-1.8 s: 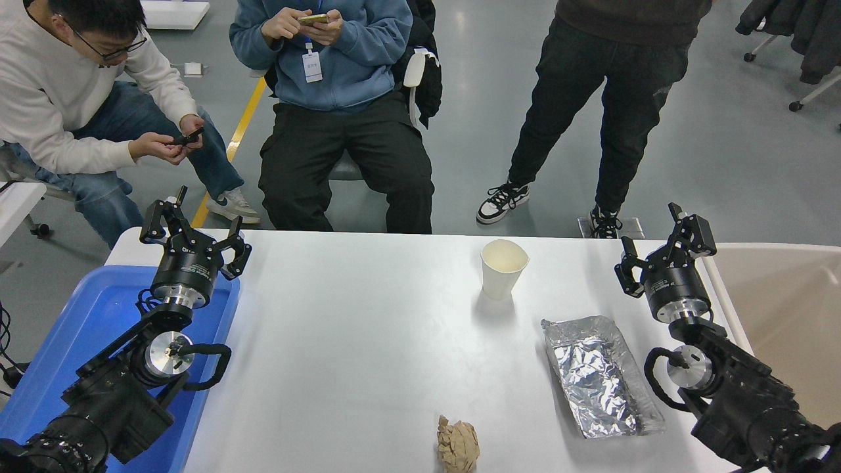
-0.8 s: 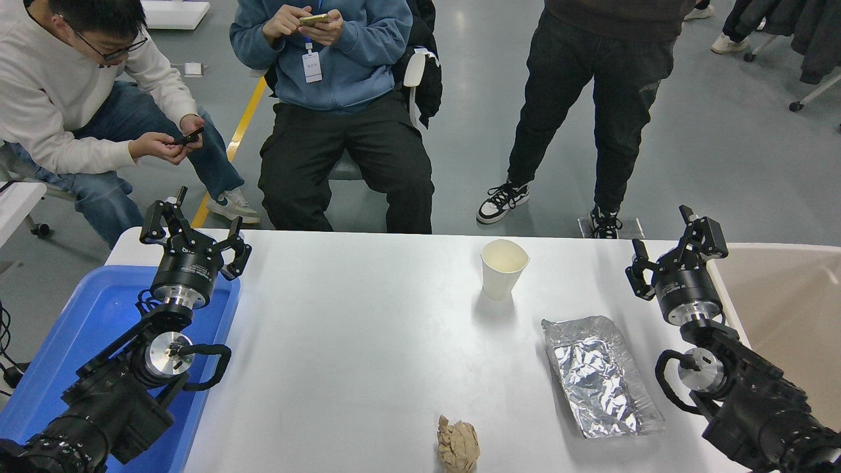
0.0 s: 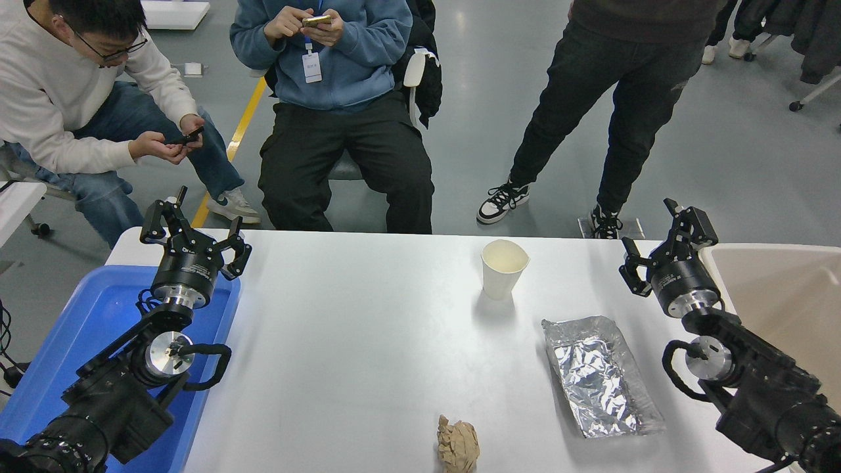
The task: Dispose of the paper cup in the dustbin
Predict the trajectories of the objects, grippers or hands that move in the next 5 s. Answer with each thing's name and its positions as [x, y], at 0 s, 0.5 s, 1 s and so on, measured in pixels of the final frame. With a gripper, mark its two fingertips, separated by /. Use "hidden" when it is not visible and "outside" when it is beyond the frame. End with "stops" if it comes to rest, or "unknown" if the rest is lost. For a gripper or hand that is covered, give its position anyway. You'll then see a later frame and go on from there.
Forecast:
white paper cup: [502, 268] [502, 268] [502, 268] [502, 268] [502, 268] [502, 268] [502, 268] [502, 268] [502, 270] [493, 266] [477, 243]
right gripper: [626, 238]/[666, 200] [596, 216]/[617, 176] [549, 221]/[562, 193] [507, 231]/[513, 213] [491, 259]/[492, 248] [501, 266]/[502, 256] [505, 264]/[507, 253] [508, 266]/[510, 255] [511, 271]/[512, 262] [503, 266]/[505, 258] [491, 238]/[493, 229]

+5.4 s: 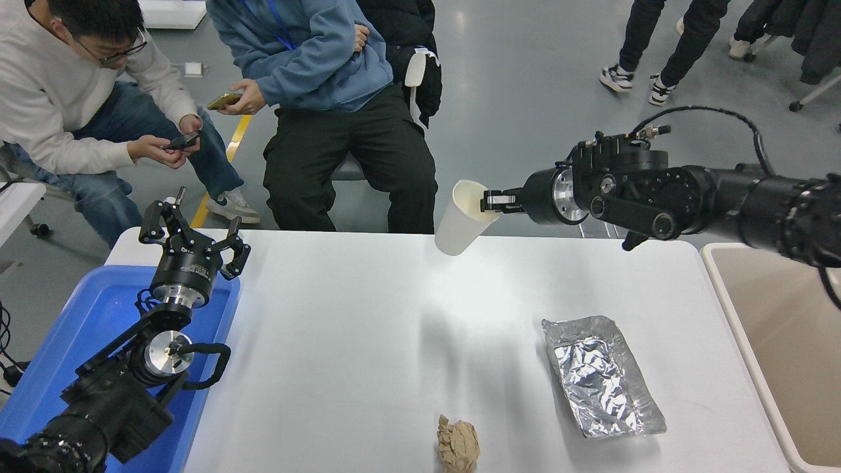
white paper cup: [465, 217] [507, 163] [576, 159] [719, 190] [816, 261] hidden hidden hidden hidden hidden hidden
right gripper: [481, 206]/[484, 196] [524, 153]/[532, 136] [596, 149]/[607, 131] [744, 186]/[761, 168] outside outside outside outside outside outside [827, 265]/[832, 209]

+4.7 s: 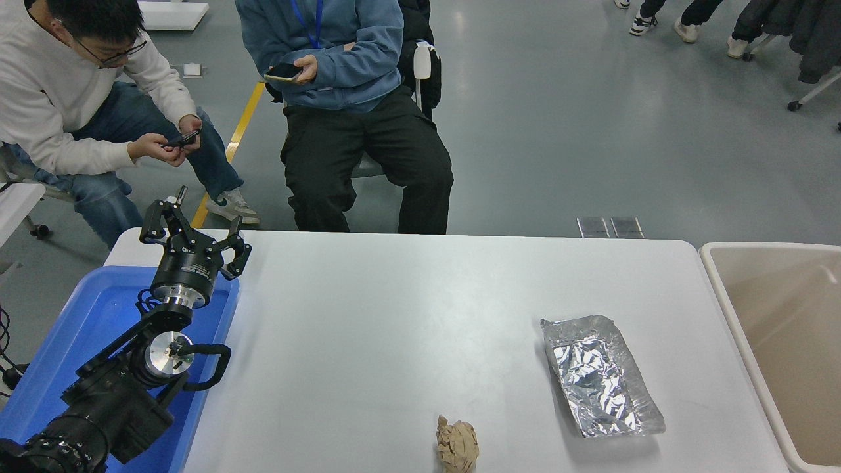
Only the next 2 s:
right gripper: outside [827, 265]/[832, 209] [731, 223]/[762, 175] [664, 206]/[707, 165] [648, 218]/[687, 179]

